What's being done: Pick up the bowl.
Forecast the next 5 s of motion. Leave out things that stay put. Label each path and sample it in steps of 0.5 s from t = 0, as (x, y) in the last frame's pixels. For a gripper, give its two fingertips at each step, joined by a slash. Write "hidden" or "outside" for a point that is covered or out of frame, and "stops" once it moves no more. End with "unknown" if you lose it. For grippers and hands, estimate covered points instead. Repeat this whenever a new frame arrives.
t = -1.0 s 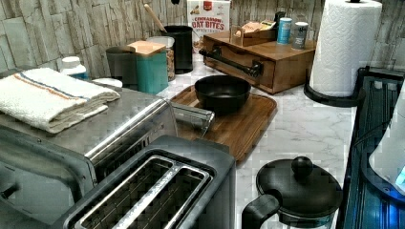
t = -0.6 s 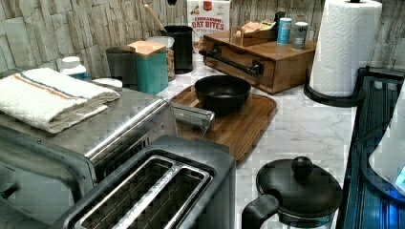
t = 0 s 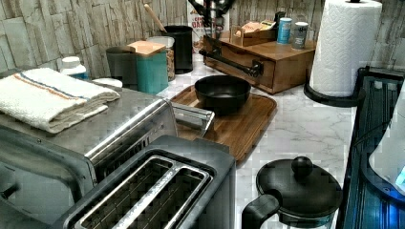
black bowl: (223, 94) (223, 94) (223, 94) (223, 94) (223, 94) (225, 94) (221, 85) (206, 63) (191, 40) (171, 16) (159, 0)
black robot gripper: (208, 39)/(218, 38) (233, 57)/(262, 55) (232, 53)/(264, 54) (226, 67)/(258, 71) (229, 84)/(261, 89) (237, 93)/(260, 98) (238, 89)/(253, 94) (227, 66)/(237, 70) (215, 44)/(221, 46) outside outside

